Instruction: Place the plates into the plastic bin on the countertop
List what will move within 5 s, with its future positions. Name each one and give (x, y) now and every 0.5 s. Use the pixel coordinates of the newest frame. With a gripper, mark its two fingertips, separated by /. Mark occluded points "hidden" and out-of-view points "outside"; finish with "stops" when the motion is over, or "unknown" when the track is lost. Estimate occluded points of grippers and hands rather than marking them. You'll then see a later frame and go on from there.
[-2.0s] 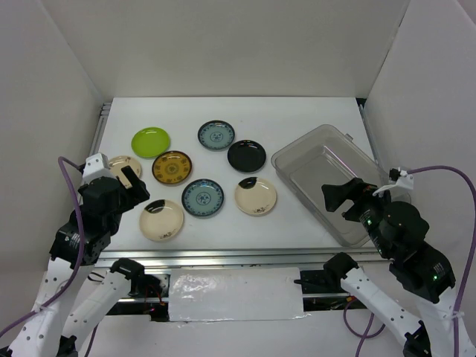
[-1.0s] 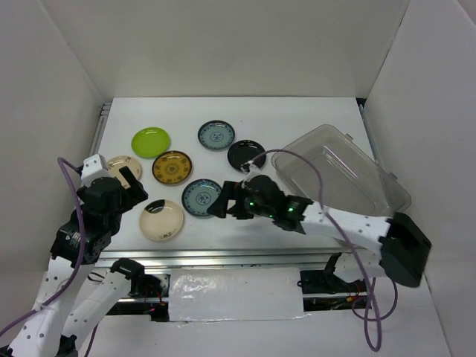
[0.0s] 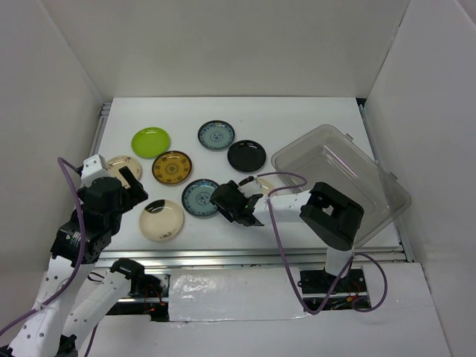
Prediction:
blue patterned plate: (202, 198) (200, 196) (214, 163) (333, 160) (323, 177) stops
cream plate with black patch: (256, 196) (256, 196) (256, 196) (256, 196) (256, 196) (256, 196) (256, 196) (256, 196) (242, 203) (247, 205) (311, 165)
robot's left gripper: (114, 196)/(140, 183) (113, 196)/(140, 183) (114, 196)/(140, 183) (115, 196)/(141, 183) (116, 195)/(143, 183) (146, 189)/(170, 183) (224, 204)/(242, 200) (239, 192)/(239, 192) (221, 199)/(221, 199) (215, 203)/(223, 202) (163, 216)/(183, 203)
robot's right gripper: (213, 198)/(224, 209) (217, 205)/(217, 205) (234, 174)/(234, 174) (347, 175)/(347, 175) (330, 174)/(336, 191) (293, 154)/(310, 167) (282, 180)/(298, 185) (284, 188)/(299, 193) (267, 201)/(283, 206) (261, 201)/(261, 201) (333, 174)/(333, 174)

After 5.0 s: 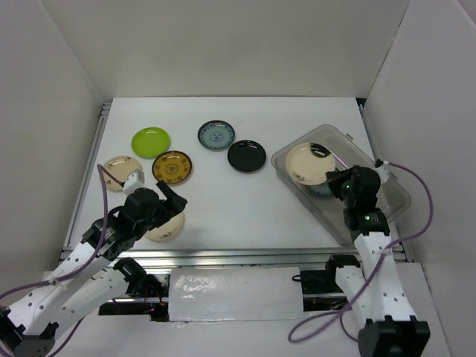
cream plate with black patch: (310, 164) (323, 176) (323, 178) (323, 178) (323, 178) (323, 178) (323, 178) (323, 178) (323, 178) hidden (323, 178)
cream plate with black patch: (161, 220) (161, 220) (161, 220) (161, 220) (161, 220) (161, 220) (165, 217) (181, 212) (221, 199) (254, 177) (301, 168)
robot's left gripper: (165, 213)/(185, 200) (154, 233)/(174, 218) (150, 251)/(167, 231) (148, 252)/(160, 231) (148, 250)/(158, 232) (148, 245)/(158, 225) (153, 236)/(155, 232) (159, 226)/(159, 226) (193, 207)/(193, 207) (189, 208)/(204, 201) (165, 205)/(184, 191)
robot's right gripper: (327, 174)/(327, 174) (337, 181)/(341, 188) (327, 158)/(341, 178) (279, 175)/(294, 180) (274, 182)/(289, 186) (273, 182)/(289, 186) (273, 182)/(289, 186) (264, 184)/(279, 187) (233, 205)/(251, 206) (246, 194)/(246, 194) (345, 166)/(345, 167)

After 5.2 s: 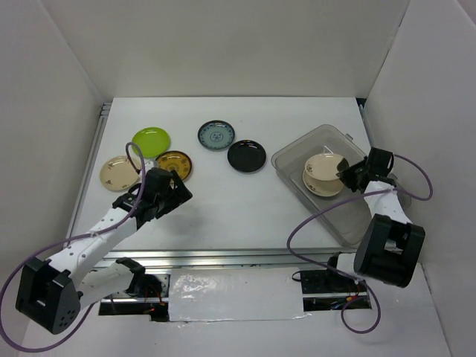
cream plate with black patch: (326, 167) (323, 173) (321, 176) (321, 176) (321, 176) (321, 176) (321, 176) (321, 176) (321, 176) (321, 176) hidden
yellow patterned plate: (172, 167) (172, 167) (172, 167) (175, 167) (202, 176) (242, 179) (277, 168) (322, 172) (324, 176) stops
black plate: (246, 156) (246, 156) (246, 156) (246, 156) (246, 156) (246, 156) (246, 156) (246, 156) (246, 156) (248, 160) (246, 177)
robot's left gripper: (170, 207)/(190, 194) (161, 203)/(180, 188) (156, 199)/(172, 182) (162, 182)/(166, 177) (179, 182)/(179, 182) (213, 192)/(213, 192) (193, 187)/(213, 179) (210, 179)/(230, 172) (218, 170)/(238, 163) (229, 166)/(232, 165) (220, 179)/(221, 179)
robot's right gripper: (339, 174)/(339, 175) (337, 158)/(349, 179) (305, 168)/(318, 181) (290, 177)/(303, 184) (273, 182)/(287, 187) (248, 191)/(259, 193) (302, 169)/(302, 169) (334, 176)/(337, 182) (335, 167)/(347, 189) (326, 169)/(340, 187) (292, 178)/(307, 188)

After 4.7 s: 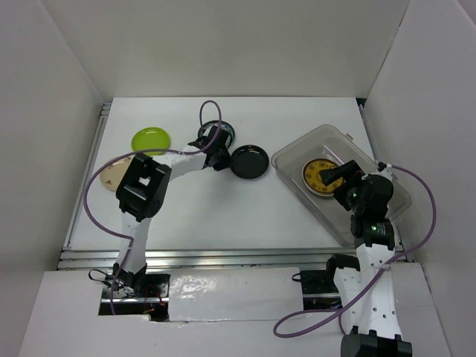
black plate: (249, 161) (244, 187) (244, 198) (278, 170) (299, 167) (316, 173) (324, 176) (324, 176) hidden hidden (324, 176)
blue patterned plate: (216, 135) (216, 135) (216, 135) (216, 135) (216, 135) (216, 135) (216, 135) (223, 143) (243, 168) (252, 187) (293, 176)
robot's left gripper: (230, 166)/(231, 166) (222, 184)/(222, 184) (221, 194)/(222, 194) (205, 186)/(225, 181) (188, 188)/(209, 180) (181, 177)/(202, 166) (196, 156)/(211, 144) (201, 139)/(201, 138) (212, 155)/(212, 155) (232, 186)/(232, 186) (201, 176)/(223, 168)
robot's right gripper: (321, 171)/(335, 188) (272, 183)/(288, 189) (258, 192)/(262, 192) (278, 180)/(278, 180) (336, 179)/(336, 179) (346, 164)/(356, 188) (298, 180)/(309, 191) (295, 185)/(307, 192) (282, 184)/(294, 192) (268, 183)/(269, 184) (300, 176)/(300, 176)

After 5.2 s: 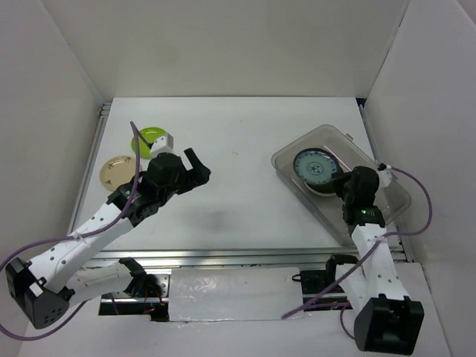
blue patterned plate: (316, 167) (323, 175) (324, 176) (324, 176) (324, 176) (324, 176) (324, 176) (324, 176) (324, 176) (324, 176) hidden
beige floral plate: (120, 173) (120, 173) (120, 173) (120, 173) (121, 173) (123, 172) (160, 175) (225, 190) (253, 181) (322, 159) (325, 171)
robot's left gripper: (186, 179)/(209, 170) (158, 187)/(181, 175) (132, 205)/(145, 184) (122, 204)/(127, 182) (117, 193)/(119, 177) (116, 188)/(116, 186) (150, 177)/(151, 176) (206, 187)/(207, 187) (196, 179)/(213, 173) (168, 179)/(188, 168) (163, 182)/(183, 170)
robot's right gripper: (334, 175)/(334, 175) (338, 170)/(347, 192) (314, 165)/(327, 181) (266, 201)/(274, 194) (270, 209)/(278, 200) (272, 209)/(281, 200) (258, 191)/(269, 188) (239, 182)/(258, 185) (256, 180)/(256, 180) (340, 173)/(340, 173) (342, 164)/(352, 187)

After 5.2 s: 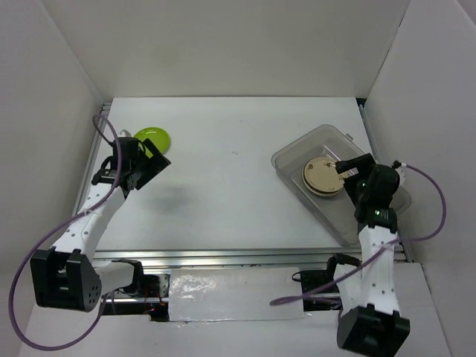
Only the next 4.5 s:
green plate: (150, 142) (150, 142) (151, 140) (186, 148) (239, 186) (270, 182) (300, 177) (326, 173) stops
robot's left gripper: (150, 177)/(169, 162) (138, 174)/(145, 154) (141, 155)/(142, 154) (171, 159)/(171, 159) (219, 185)/(219, 185) (190, 181)/(210, 175) (167, 193)/(191, 192) (155, 198)/(181, 197) (118, 175)/(149, 167) (99, 199)/(129, 190)
robot's right gripper: (337, 163)/(348, 185) (276, 190)/(286, 192) (264, 202)/(274, 203) (253, 192)/(267, 192) (253, 182)/(261, 182) (301, 171)/(302, 171) (338, 175)/(343, 187) (334, 161)/(347, 182) (322, 163)/(349, 170) (367, 204)/(395, 203)

